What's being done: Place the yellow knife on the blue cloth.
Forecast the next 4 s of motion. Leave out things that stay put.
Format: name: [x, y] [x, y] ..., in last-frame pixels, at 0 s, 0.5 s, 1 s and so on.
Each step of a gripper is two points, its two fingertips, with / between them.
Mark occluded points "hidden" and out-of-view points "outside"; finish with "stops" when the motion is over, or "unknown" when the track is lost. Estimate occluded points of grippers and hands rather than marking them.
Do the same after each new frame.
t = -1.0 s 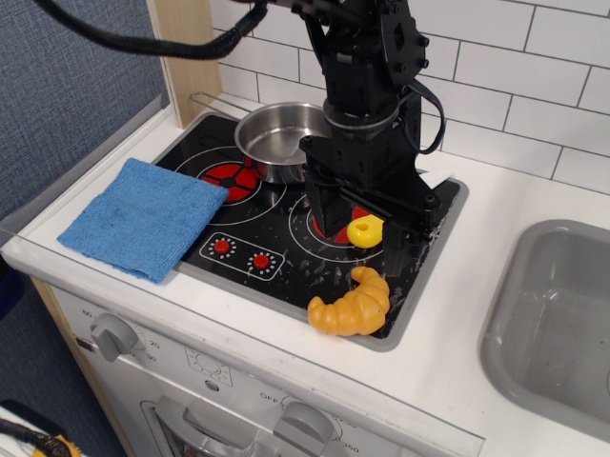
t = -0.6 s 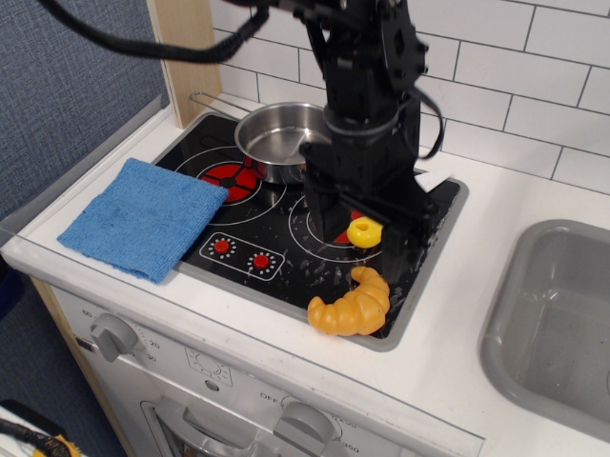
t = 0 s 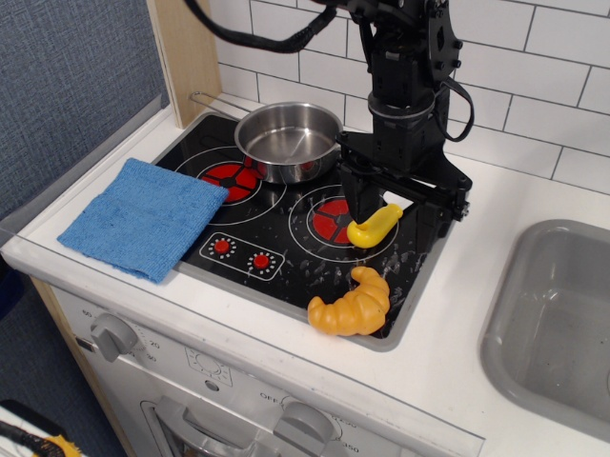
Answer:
yellow-handled toy knife: [395, 207] [395, 207] [396, 208] [310, 199] [224, 190] [146, 187] [126, 202] [144, 211] [148, 212]
black robot gripper: [361, 222]/[425, 250] [359, 217]/[419, 247] [357, 228]/[412, 259] [272, 223]/[317, 248] [187, 217]/[223, 238] [111, 216]/[140, 233] [93, 225]/[127, 243] [107, 220]/[154, 243] [93, 200]/[145, 227]

